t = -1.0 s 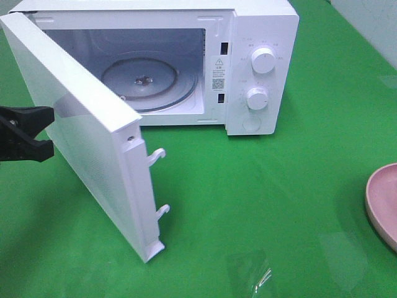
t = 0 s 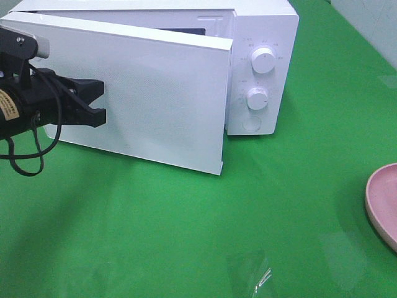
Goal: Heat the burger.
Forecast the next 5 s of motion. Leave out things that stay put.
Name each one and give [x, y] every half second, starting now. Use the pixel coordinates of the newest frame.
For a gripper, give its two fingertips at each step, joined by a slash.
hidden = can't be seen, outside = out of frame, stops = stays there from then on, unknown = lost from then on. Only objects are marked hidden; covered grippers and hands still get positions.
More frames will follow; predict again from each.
white microwave door: [133, 92] [129, 80] [127, 76] stops
black robot gripper: [103, 88]/[105, 116] [139, 80]/[146, 105] [178, 78]/[191, 101] [189, 87]/[199, 100] [198, 105]/[205, 114] [184, 150]/[189, 184] [112, 157]/[118, 204] [8, 118]/[22, 173] outside outside outside

